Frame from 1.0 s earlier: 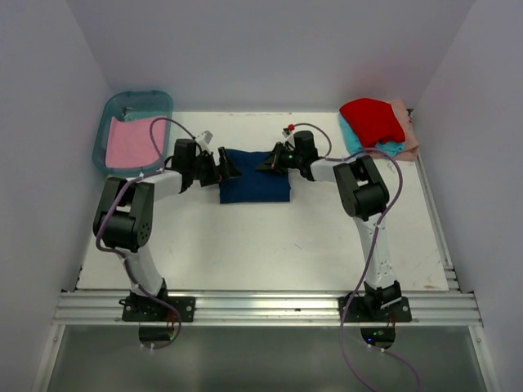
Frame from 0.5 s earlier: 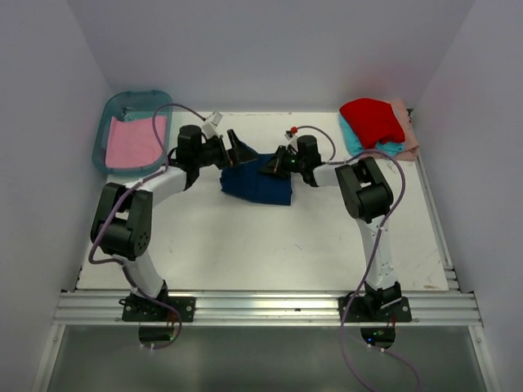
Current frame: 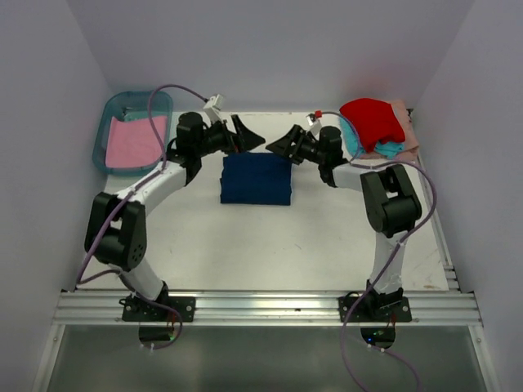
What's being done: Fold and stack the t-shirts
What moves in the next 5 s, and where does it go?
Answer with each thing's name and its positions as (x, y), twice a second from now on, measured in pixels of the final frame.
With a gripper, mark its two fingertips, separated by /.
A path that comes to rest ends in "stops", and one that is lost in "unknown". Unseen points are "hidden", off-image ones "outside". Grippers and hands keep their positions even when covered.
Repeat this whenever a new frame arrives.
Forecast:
navy blue t-shirt: (256, 179) (256, 179) (256, 179) (255, 179) (265, 178) (314, 128) (365, 87) (376, 89) (378, 99) (373, 114) (373, 114)
robot's left gripper: (249, 140)/(264, 140) (246, 179)/(264, 173) (246, 179)/(264, 174) (246, 179)/(264, 174) (244, 176)/(261, 173) (228, 162)/(246, 161) (224, 194)/(242, 192) (223, 199)/(241, 197) (226, 205)/(243, 202) (226, 210)/(244, 206) (226, 204)/(243, 202)
robot's right gripper: (267, 148)/(275, 153) (284, 174)/(300, 180) (273, 170)/(286, 176) (262, 176)/(264, 177) (269, 176)/(269, 177) (316, 114)/(316, 115) (372, 74)/(372, 75) (384, 77)/(383, 78) (382, 93)/(382, 94) (377, 110)/(377, 125) (386, 107)/(388, 126)

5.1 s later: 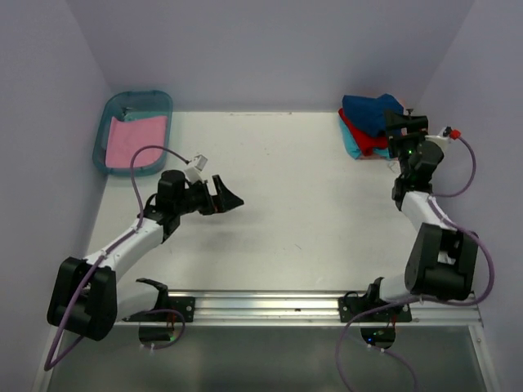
pink t-shirt: (136, 142) (136, 142) (136, 142) (136, 142) (134, 143) (141, 139) (170, 154) (227, 195) (253, 224) (238, 233) (235, 235)
robot's left gripper: (225, 203)/(242, 201) (217, 180)/(236, 182) (172, 145)/(195, 136) (147, 127)/(166, 115) (130, 156)/(147, 144) (143, 146)/(143, 146) (152, 71)/(152, 71) (249, 151)/(249, 151) (227, 194)/(227, 194) (193, 188)/(216, 181) (178, 162)/(206, 158)
robot's right gripper: (385, 111)/(388, 130) (344, 152)/(363, 159) (285, 211)/(306, 204) (286, 222)/(309, 213) (288, 226)/(312, 216) (288, 226)/(312, 217) (288, 219)/(312, 211) (309, 201)/(338, 200) (319, 202)/(348, 203) (315, 203)/(345, 203) (330, 175)/(361, 179)

